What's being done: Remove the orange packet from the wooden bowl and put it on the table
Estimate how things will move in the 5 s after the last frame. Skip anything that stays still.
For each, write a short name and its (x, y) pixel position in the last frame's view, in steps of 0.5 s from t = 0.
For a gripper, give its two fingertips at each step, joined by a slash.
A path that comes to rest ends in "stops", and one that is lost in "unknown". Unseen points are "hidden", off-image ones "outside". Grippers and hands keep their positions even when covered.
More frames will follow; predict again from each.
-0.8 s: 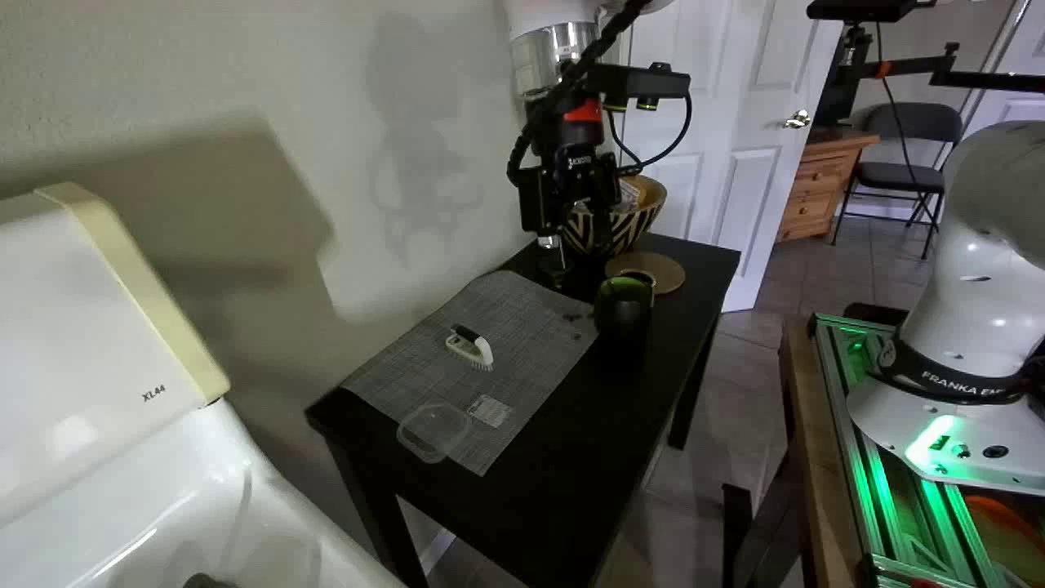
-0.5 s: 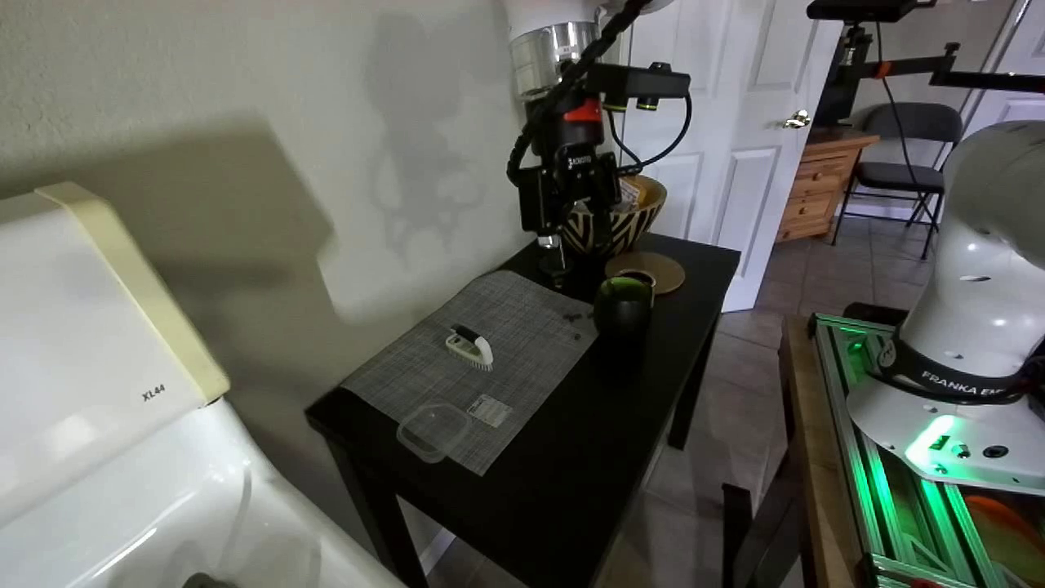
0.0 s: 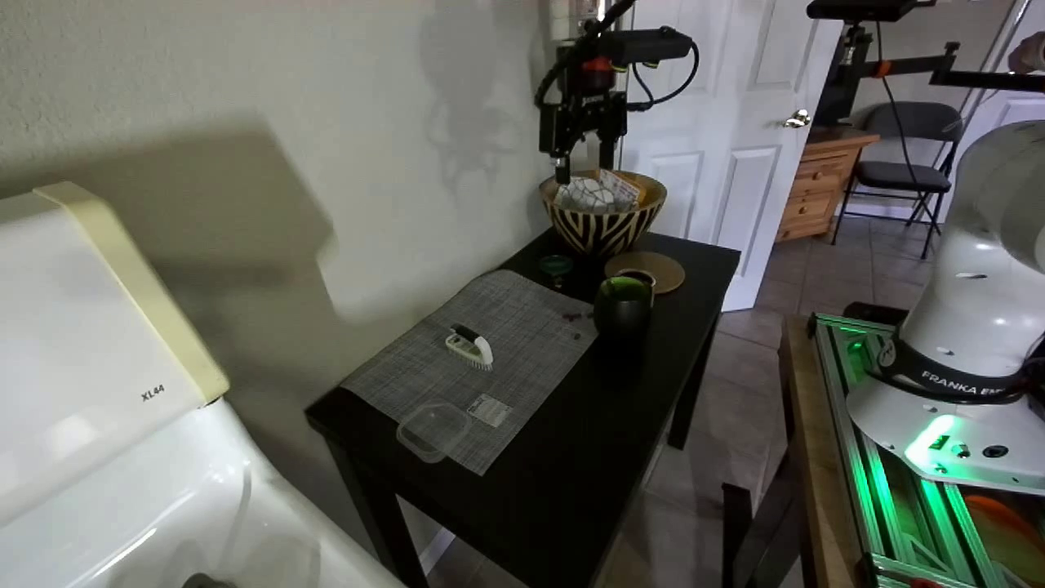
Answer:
orange packet: (611, 204) (611, 204) (611, 204) (611, 204) (611, 204) (611, 204) (611, 204) (612, 204) (613, 204) (606, 187) (593, 159)
gripper: (605, 170)/(566, 184) (645, 134)/(606, 146) (699, 127)/(661, 141) (687, 114)/(648, 131) (671, 117)/(636, 134) (660, 139)/(632, 156) (648, 162)/(620, 179) (637, 174)/(619, 185) (625, 182)/(623, 183) (634, 147)/(633, 148) (627, 94)/(626, 94)

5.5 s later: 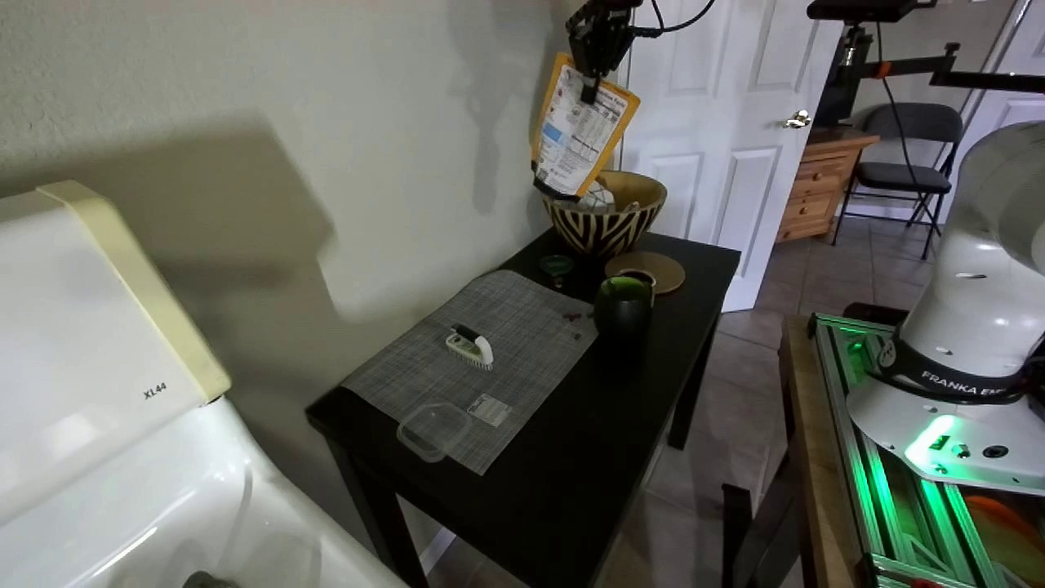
orange packet: (580, 129) (561, 137) (502, 183) (463, 239) (446, 274) (429, 301) (414, 323) (411, 334) stops
gripper: (590, 102)/(589, 102) (584, 106)/(583, 107) (503, 156)/(502, 156) (458, 224)/(457, 224) (456, 226)/(455, 227) (435, 270)/(433, 270) (413, 293)/(411, 292) (406, 307)/(405, 307) (411, 312)/(409, 311) (426, 314)/(400, 310) (427, 273)/(366, 264)

